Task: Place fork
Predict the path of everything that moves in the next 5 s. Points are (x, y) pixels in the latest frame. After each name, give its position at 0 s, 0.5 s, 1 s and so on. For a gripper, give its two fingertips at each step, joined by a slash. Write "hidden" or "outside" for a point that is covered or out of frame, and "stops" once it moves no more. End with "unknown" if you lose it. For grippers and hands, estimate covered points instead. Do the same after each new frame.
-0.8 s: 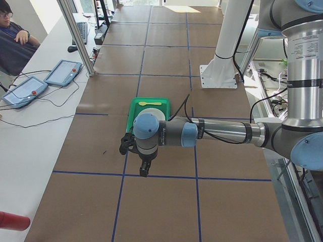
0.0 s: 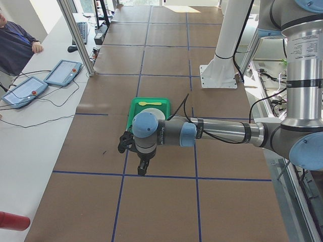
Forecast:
black robot gripper: (141, 176)/(142, 173) (142, 159)/(142, 157) (142, 142)/(142, 140) (144, 133)/(144, 130) (147, 131)/(147, 128) (150, 129)/(151, 126) (153, 127)/(153, 125) (153, 127)/(153, 125) (153, 126)/(153, 124) (153, 125)/(153, 123) (153, 123)/(153, 122)

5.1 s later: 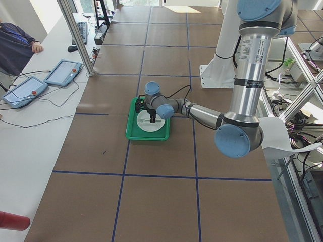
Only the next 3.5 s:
pale plastic fork: (150, 121) (148, 127) (146, 134) (147, 136) (147, 136) hidden hidden hidden
black robot gripper: (152, 123)/(152, 122) (151, 130)/(151, 128) (149, 137)/(150, 135) (149, 138)/(150, 135) (147, 144)/(148, 142) (145, 155)/(146, 152) (144, 168)/(144, 165) (142, 180)/(143, 178)

